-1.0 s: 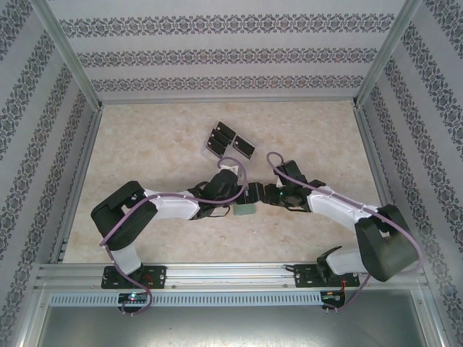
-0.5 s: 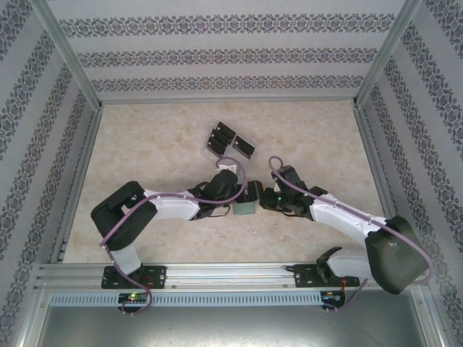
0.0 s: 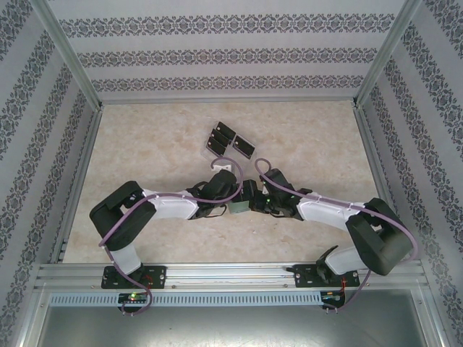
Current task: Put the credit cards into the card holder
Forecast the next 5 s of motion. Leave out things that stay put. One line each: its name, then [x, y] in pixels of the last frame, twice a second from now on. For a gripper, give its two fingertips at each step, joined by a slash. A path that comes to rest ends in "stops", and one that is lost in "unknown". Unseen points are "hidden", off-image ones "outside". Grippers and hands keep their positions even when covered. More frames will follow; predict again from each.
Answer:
green card holder: [238, 198] [238, 198] [238, 198] [238, 198] [239, 199] [242, 213] stops
robot's left gripper: [233, 190]/[254, 187] [237, 176]/[258, 172] [204, 183]/[229, 185] [207, 198]/[231, 202] [209, 202]/[233, 208] [211, 215]/[235, 221] stops
robot's right gripper: [250, 204]/[251, 204] [258, 192]/[267, 195] [256, 191]/[263, 192] [258, 190]/[259, 191] [255, 193]/[256, 193] [255, 208]/[255, 208] [253, 210]/[253, 210] [247, 209]/[247, 209] stops

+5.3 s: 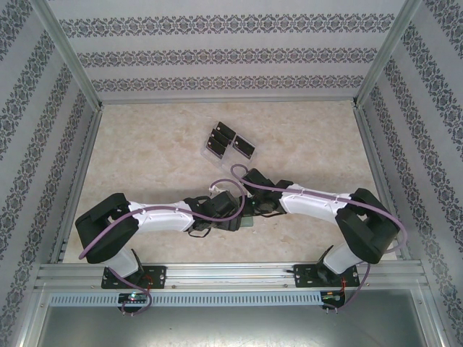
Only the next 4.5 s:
robot's left gripper: [211, 215]/[235, 220] [211, 215]/[235, 220] [210, 215]/[235, 220] [211, 215]/[235, 221] [210, 210]/[235, 216] [159, 164]/[186, 160] [123, 172]/[150, 169] [132, 166]/[158, 165] [137, 160]/[162, 160] [135, 160]/[160, 160]
robot's right gripper: [244, 210]/[244, 210] [243, 210]/[243, 210] [241, 209]/[241, 209] [238, 207]/[246, 207] [248, 182]/[265, 185] [291, 155]/[316, 164] [315, 159]/[341, 167] [305, 163]/[331, 167] [304, 158]/[329, 161] [304, 156]/[329, 158]

